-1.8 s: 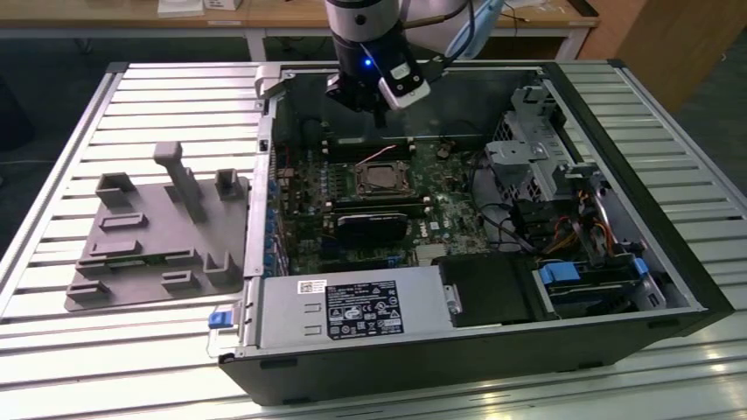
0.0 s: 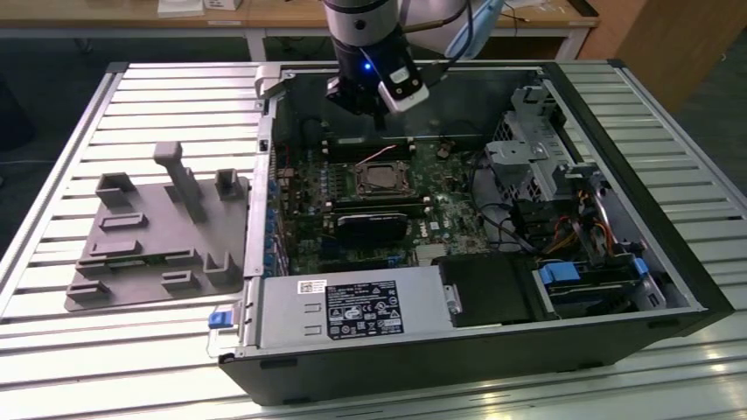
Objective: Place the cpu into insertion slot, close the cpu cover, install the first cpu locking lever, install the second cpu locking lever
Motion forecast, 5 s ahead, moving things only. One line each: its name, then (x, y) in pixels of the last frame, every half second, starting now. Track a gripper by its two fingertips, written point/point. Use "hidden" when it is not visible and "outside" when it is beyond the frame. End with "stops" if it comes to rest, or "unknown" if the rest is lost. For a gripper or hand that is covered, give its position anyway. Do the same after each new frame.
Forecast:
gripper: (381, 131)/(381, 131) (381, 133)/(381, 133) (381, 134)/(381, 134) (381, 134)/(381, 134) (384, 134)/(384, 134) (385, 137)/(385, 137) (385, 139)/(385, 139) (385, 142)/(385, 142) stops

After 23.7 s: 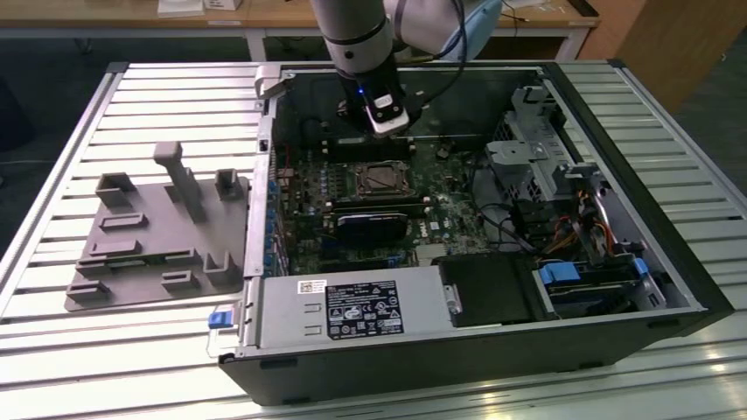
gripper: (390, 150)/(390, 150) (390, 150)/(390, 150) (387, 153)/(387, 153) (388, 156)/(387, 156) (388, 158)/(388, 158) (387, 160)/(387, 160) (386, 162)/(385, 162) (386, 163)/(386, 163) (386, 166)/(386, 166) stops

